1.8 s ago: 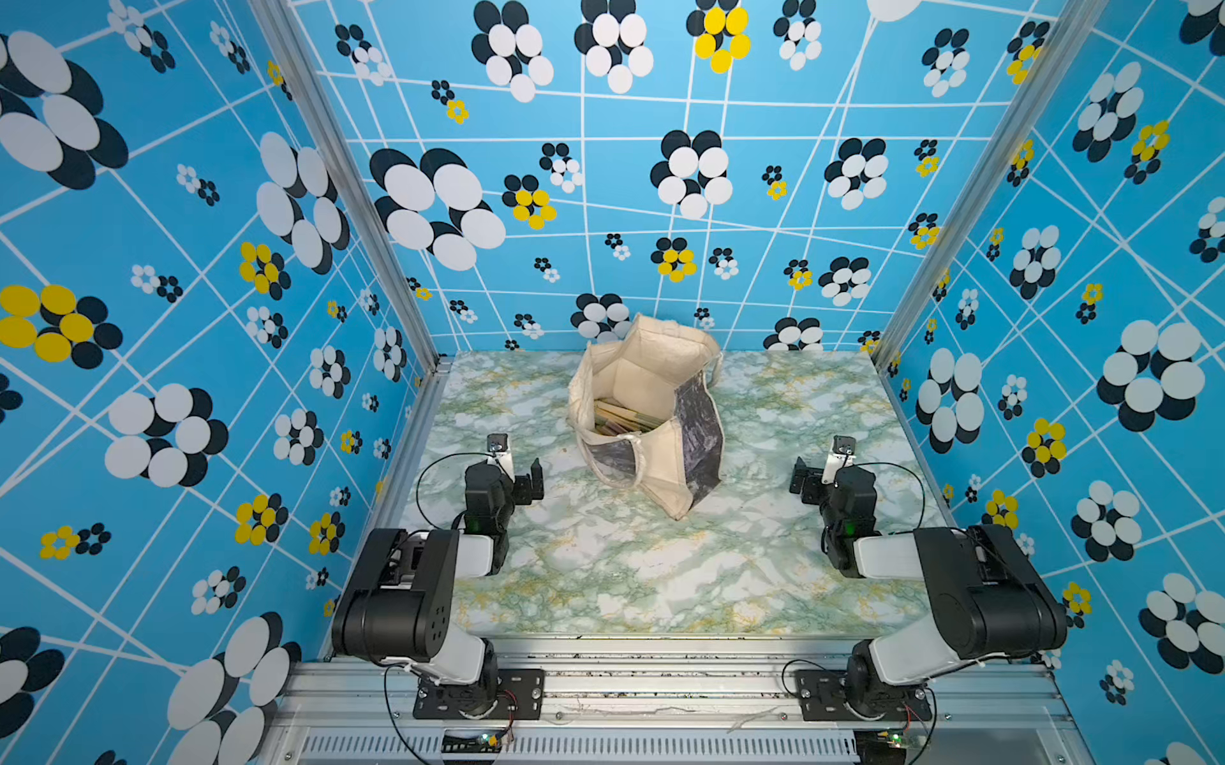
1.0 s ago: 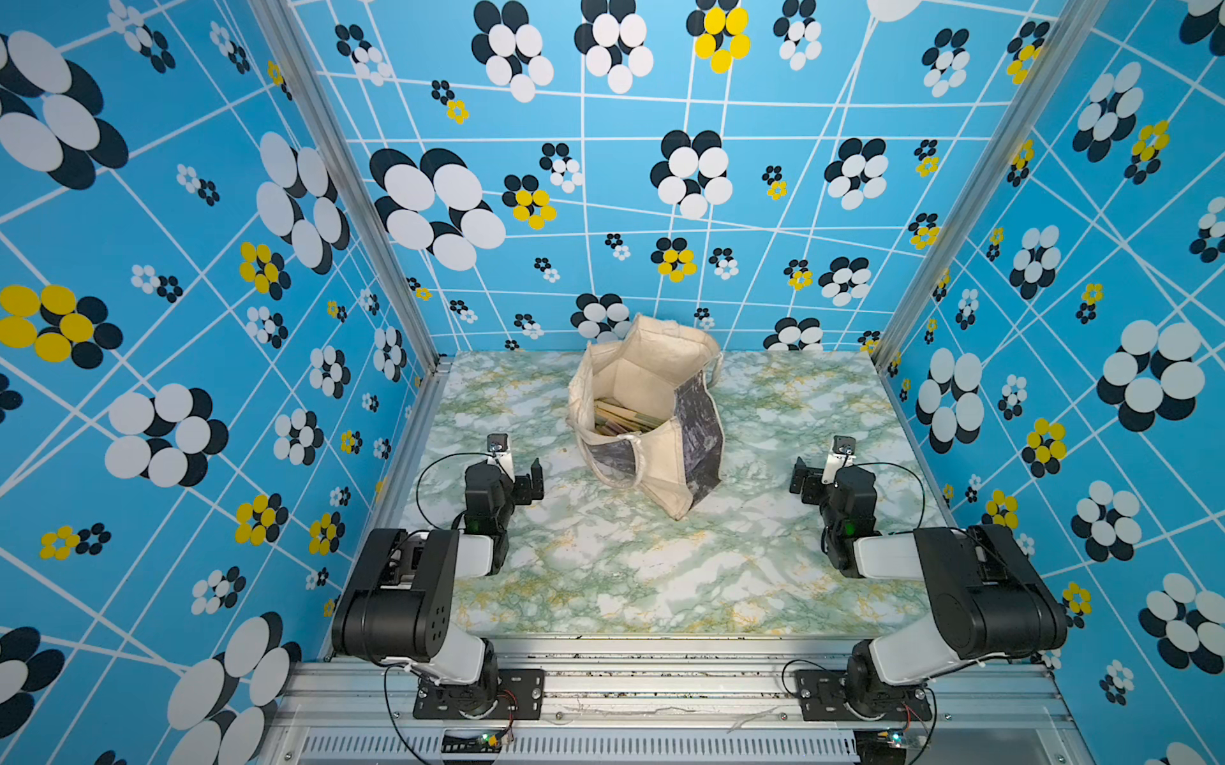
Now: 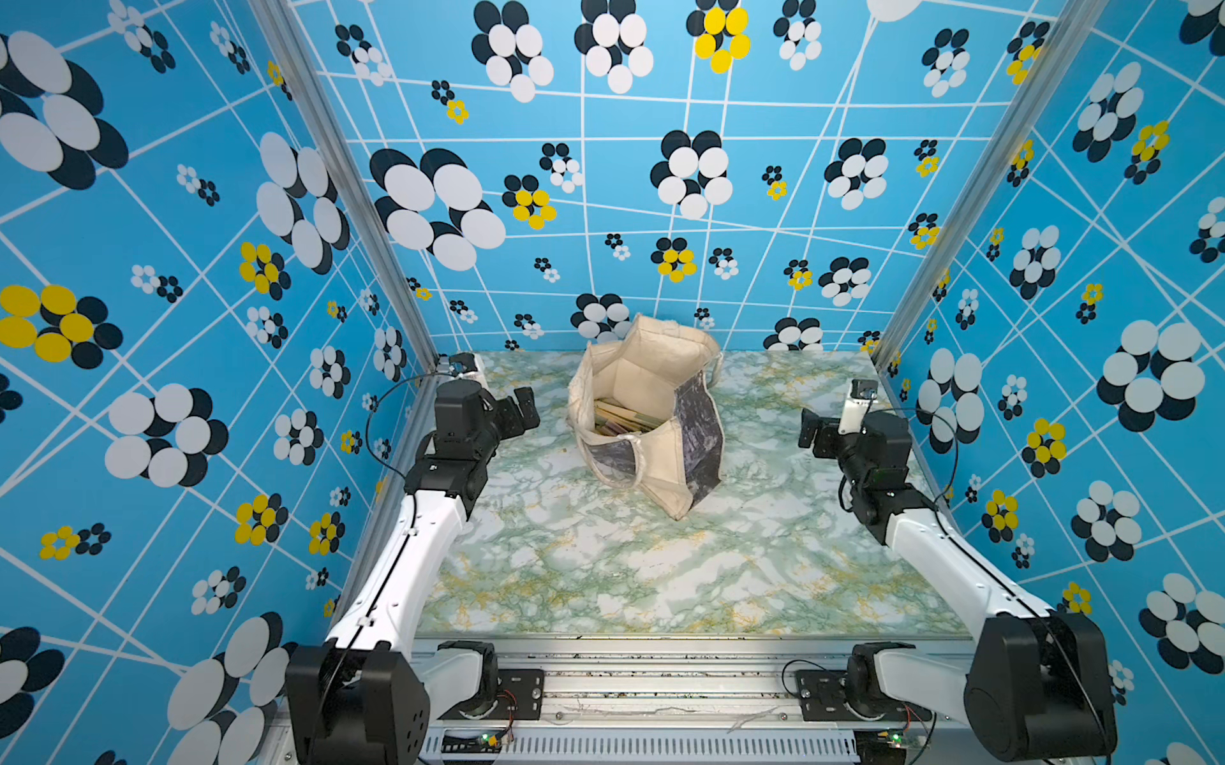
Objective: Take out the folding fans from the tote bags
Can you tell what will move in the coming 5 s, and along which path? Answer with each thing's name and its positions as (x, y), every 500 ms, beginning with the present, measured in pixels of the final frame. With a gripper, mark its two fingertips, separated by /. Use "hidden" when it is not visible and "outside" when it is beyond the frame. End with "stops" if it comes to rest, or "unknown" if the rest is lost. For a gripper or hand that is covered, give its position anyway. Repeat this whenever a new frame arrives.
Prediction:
green folding fan with tassel: (624, 415) (624, 415) (624, 415) (624, 415) hidden hidden (655, 407) (665, 407) (675, 402) (681, 393) (683, 392)
light green bamboo folding fan: (618, 421) (618, 421) (618, 421) (618, 421) hidden hidden hidden hidden (678, 415) hidden hidden
robot's left gripper: (481, 404)/(530, 392) (552, 457)/(583, 422) (585, 466)/(610, 429) (606, 441)/(607, 439) (628, 372)/(629, 372) (629, 337)/(629, 336) (642, 390)/(642, 390) (649, 369)/(649, 369) (658, 372)/(659, 372) (667, 352)/(668, 353) (669, 364)/(671, 363)
robot's right gripper: (805, 411)/(855, 414) (788, 409)/(834, 409) (783, 422)/(829, 422) (780, 429)/(821, 428) (774, 432)/(807, 432) (730, 427)/(755, 425) (684, 415)/(708, 418) (618, 484)/(647, 475) (634, 481)/(666, 468) (652, 449)/(681, 442) (655, 470)/(682, 463)

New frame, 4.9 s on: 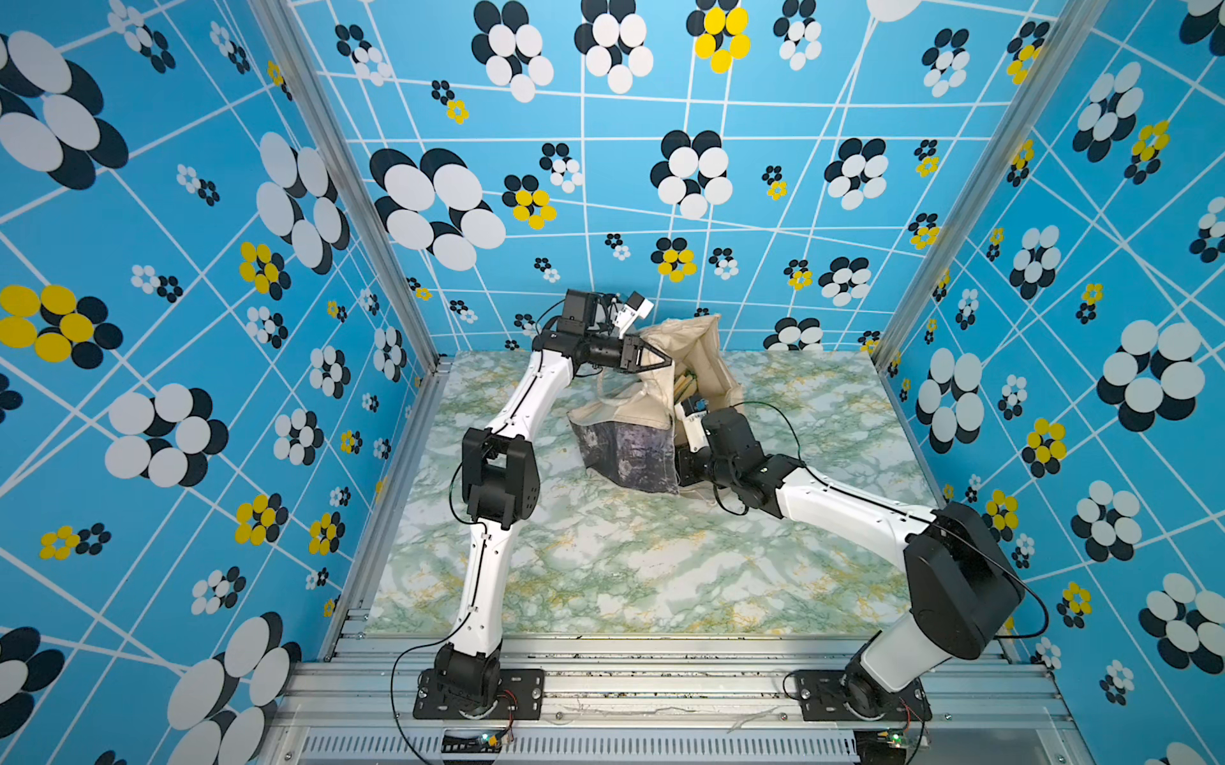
beige canvas tote bag: (658, 411) (663, 418) (664, 422) (664, 425) (664, 426) (665, 431) (669, 438) (678, 449) stops
robot's left gripper: (671, 359)/(671, 359) (658, 380)/(665, 378) (664, 400)/(673, 398) (664, 407)/(671, 407) (668, 403)/(671, 403) (667, 382)/(669, 382) (670, 432)/(672, 433) stops

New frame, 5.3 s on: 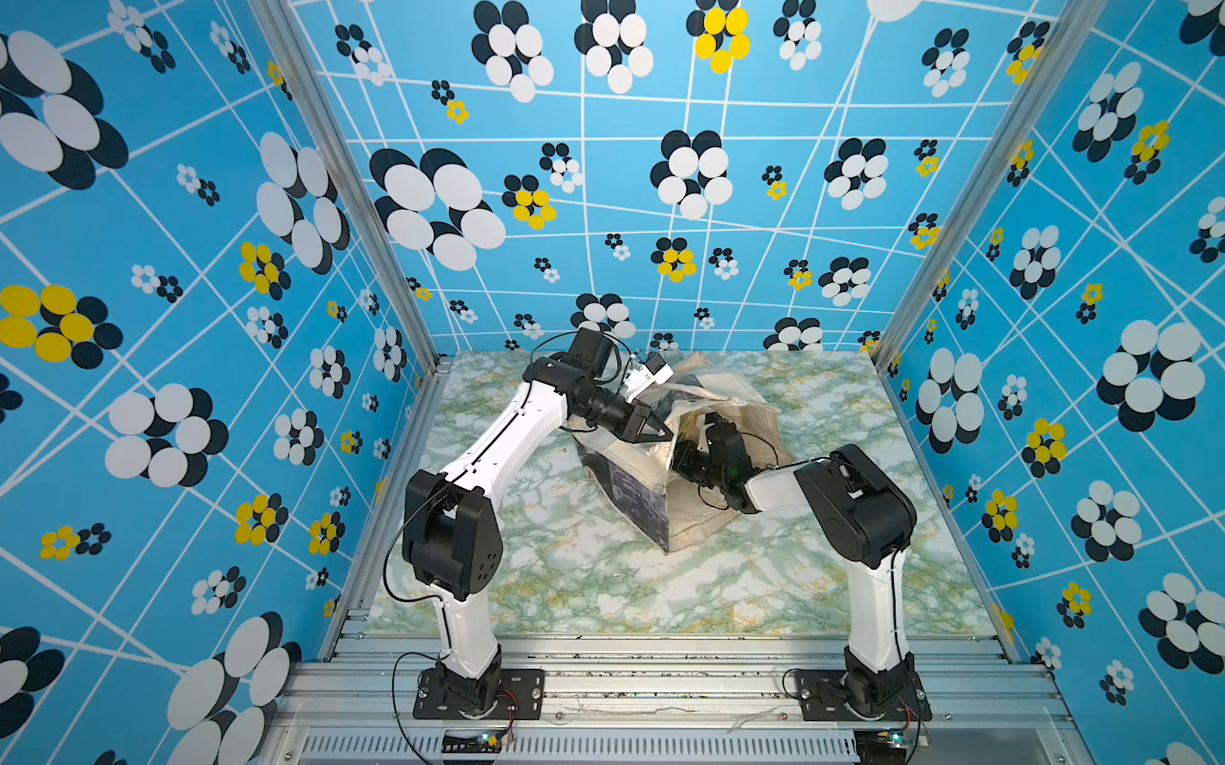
green folding fan with tassel: hidden (685, 451) (686, 452) (691, 453) (727, 465) (817, 469) (843, 455) (815, 470) stops
robot's right gripper: (662, 452)/(668, 456) (664, 457)/(675, 464) (669, 462)/(673, 465) (682, 474)/(684, 476) (720, 497)/(723, 497) (803, 511)/(808, 511) (838, 483)/(842, 484) (812, 479)/(833, 481) (775, 455)/(793, 460) (674, 472)/(686, 476) (638, 448)/(647, 455)

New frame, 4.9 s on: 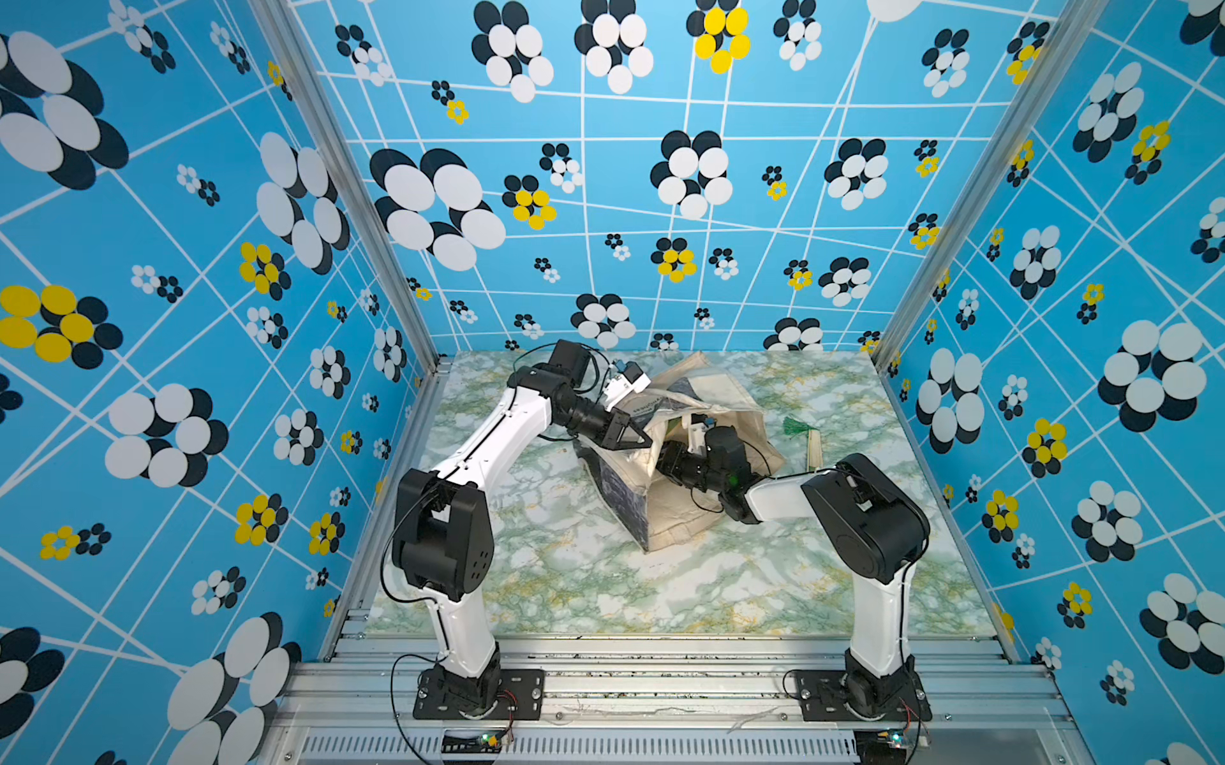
light green bamboo folding fan: hidden hidden hidden hidden hidden (666, 448) (677, 456) (694, 458) (742, 451) (817, 430) (813, 437)
robot's right gripper: (641, 450)/(650, 457) (632, 449)/(641, 456) (631, 461)/(640, 469) (628, 451)/(635, 459) (636, 452)/(638, 455) (648, 463)/(649, 465) (655, 492)/(657, 493) (674, 506)/(676, 506) (706, 513)/(708, 513) (793, 478)/(796, 479) (790, 463)/(793, 464)

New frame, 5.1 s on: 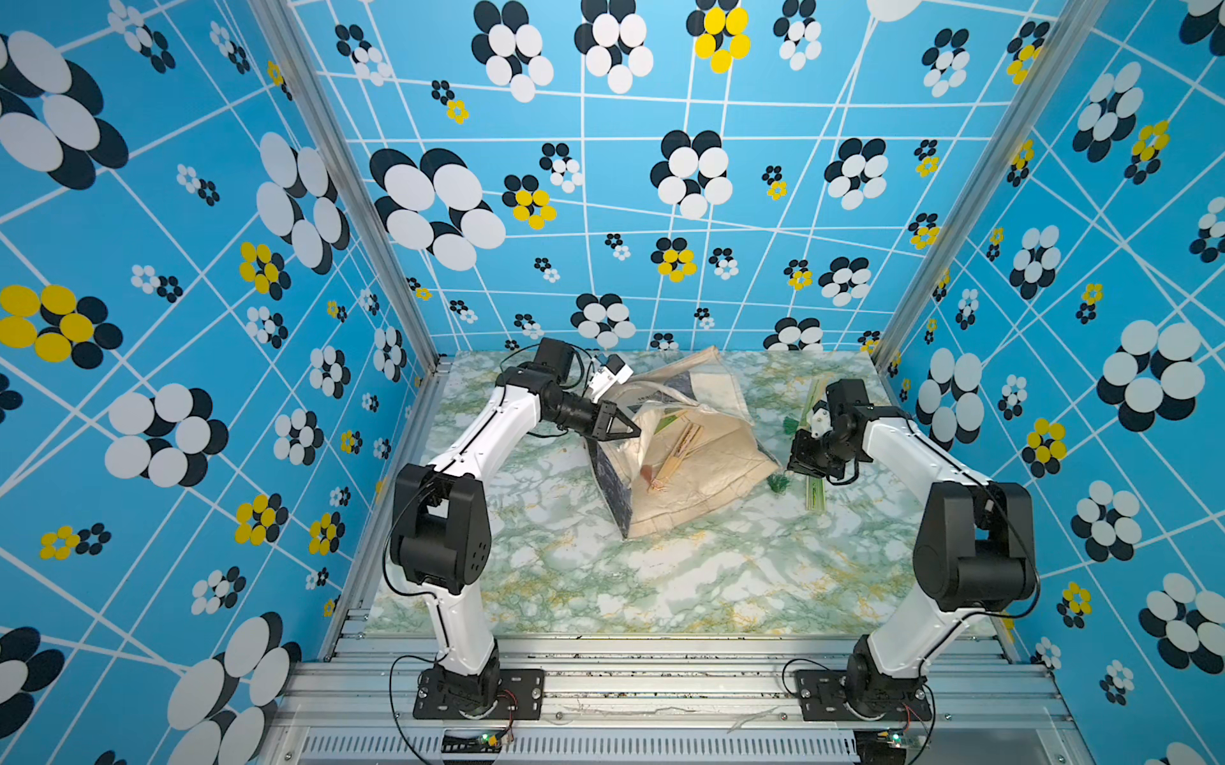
pinkish bamboo folding fan: (674, 455) (674, 455) (674, 455) (674, 455) (674, 455) (673, 456) (670, 457) (678, 469) (718, 472) (773, 468) (797, 467)
robot's right gripper: (789, 467)/(792, 468) (794, 468)/(815, 477) (754, 468)/(771, 473) (679, 482)/(697, 490) (660, 465)/(677, 477) (642, 460)/(654, 472) (646, 464)/(647, 466) (662, 481)/(663, 482) (695, 509)/(697, 509) (791, 474)/(794, 475) (819, 451)/(822, 452)

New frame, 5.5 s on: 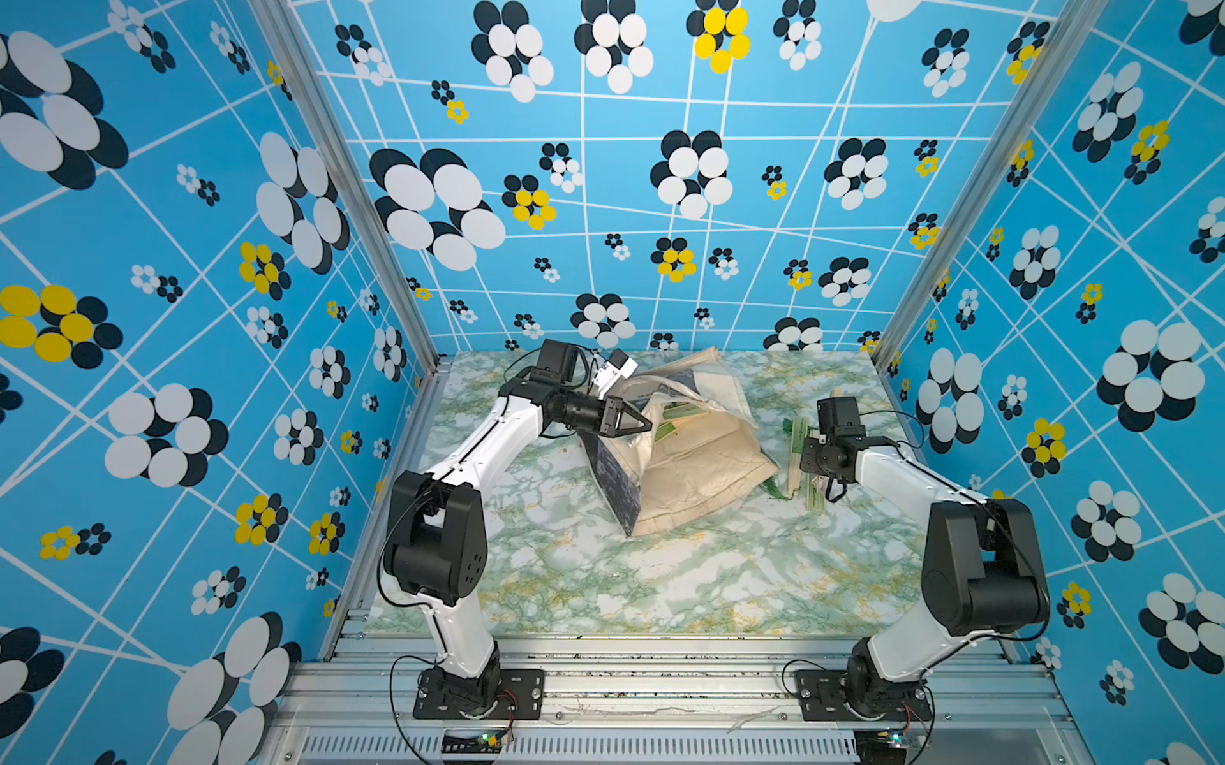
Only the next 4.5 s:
robot's right gripper: (820, 459)/(825, 460) (800, 456)/(821, 460) (731, 456)/(742, 455) (657, 470)/(668, 473) (645, 443)/(655, 452) (646, 441)/(656, 452) (644, 438)/(654, 450) (639, 427)/(648, 440) (643, 430)/(646, 436) (650, 439)/(652, 441)

